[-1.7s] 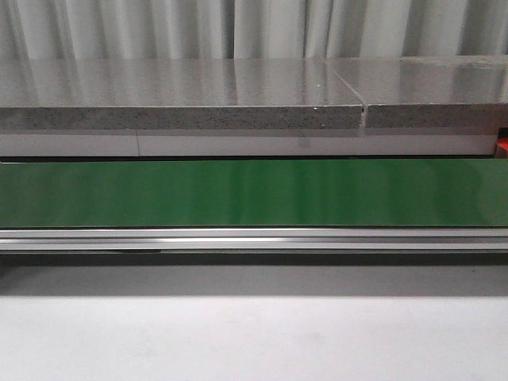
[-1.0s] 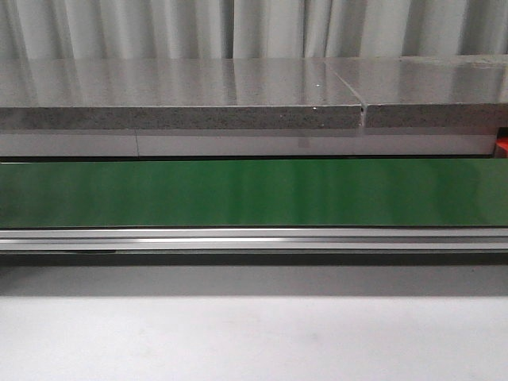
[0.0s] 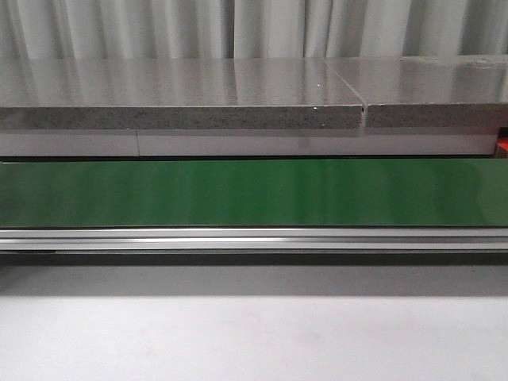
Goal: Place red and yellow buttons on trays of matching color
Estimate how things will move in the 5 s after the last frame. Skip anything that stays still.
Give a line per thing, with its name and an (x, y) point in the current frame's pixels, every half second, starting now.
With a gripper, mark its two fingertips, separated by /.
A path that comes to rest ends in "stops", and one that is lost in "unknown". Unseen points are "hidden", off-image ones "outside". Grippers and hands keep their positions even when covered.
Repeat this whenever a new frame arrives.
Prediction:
red mushroom push button: hidden hidden hidden (17, 157) (40, 157) (66, 157) (93, 157) (120, 156) (148, 156) (176, 156) (206, 156)

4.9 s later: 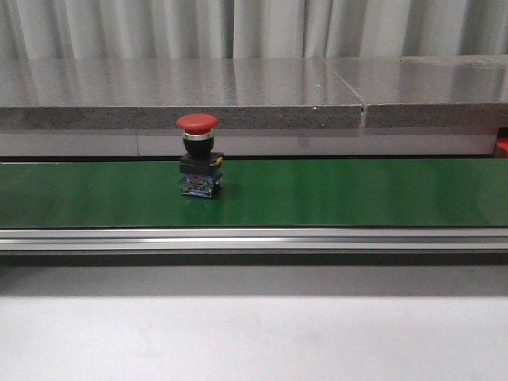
red mushroom push button: (200, 156) (229, 156) (258, 156) (287, 156) (314, 156) (344, 155) (373, 155) (402, 155) (431, 155) (460, 154) (487, 154)
yellow mushroom push button: hidden hidden hidden hidden (2, 165) (14, 162) (39, 161) (66, 161) (93, 160) (121, 160) (150, 160)
robot's right gripper: outside outside outside outside outside outside outside outside outside outside (503, 79)/outside

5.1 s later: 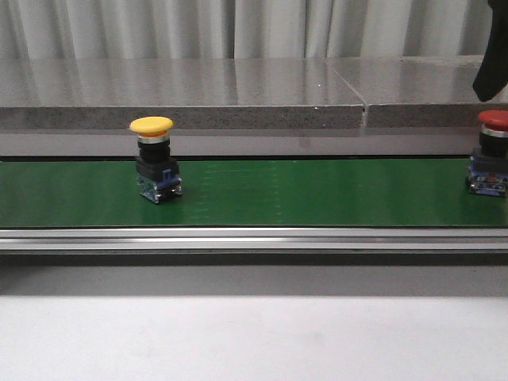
red mushroom push button: (492, 154) (506, 157) hidden hidden hidden hidden hidden hidden hidden hidden hidden
yellow mushroom push button: (156, 160) (184, 160) (214, 160) (242, 160) (271, 159) (301, 159) (329, 159) (357, 159) (388, 159) (420, 158) (447, 158)
robot's right gripper: (490, 91)/outside (499, 145)/outside outside outside outside outside outside outside outside outside (447, 117)/(494, 124)

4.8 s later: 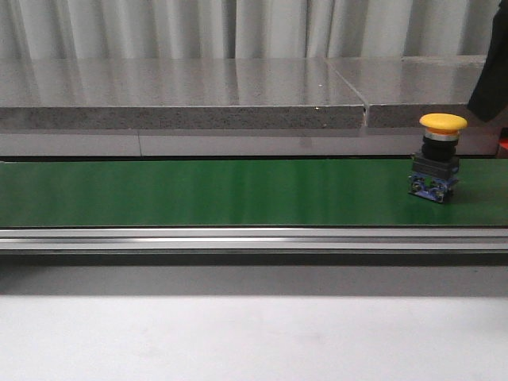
yellow mushroom push button: (437, 158) (462, 157) hidden hidden hidden hidden hidden hidden hidden hidden hidden
robot's right gripper: (481, 110)/outside (436, 147)/(476, 152) (473, 114)/(502, 119) outside outside outside outside outside outside outside outside

